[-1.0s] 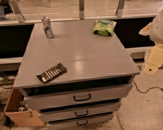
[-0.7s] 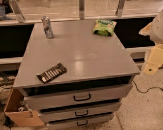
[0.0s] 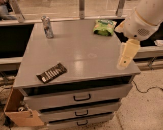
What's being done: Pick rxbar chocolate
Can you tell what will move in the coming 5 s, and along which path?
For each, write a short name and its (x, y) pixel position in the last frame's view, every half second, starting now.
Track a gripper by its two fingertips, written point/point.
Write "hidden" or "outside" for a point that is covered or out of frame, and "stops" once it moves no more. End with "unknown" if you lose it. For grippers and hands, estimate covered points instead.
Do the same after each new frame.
dark chocolate rxbar: (52, 73) (52, 73) (52, 73) (52, 73) (52, 73) (52, 73) (52, 73) (52, 72) (54, 67) (54, 62) (56, 55)
robot gripper: (120, 68)/(115, 30) (102, 67)/(94, 32) (84, 67)/(72, 35) (72, 78)/(58, 45) (60, 85)/(47, 52) (56, 89)/(43, 56) (52, 87)/(43, 61) (49, 82)/(43, 66) (48, 74)/(45, 64) (48, 68)/(46, 59) (50, 61)/(48, 52)

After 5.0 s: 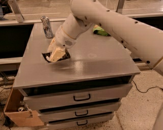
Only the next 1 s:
dark chocolate rxbar: (56, 55) (64, 42) (74, 34)
robot gripper: (50, 61)/(48, 52) (58, 45)/(57, 36) (68, 35)/(67, 26)

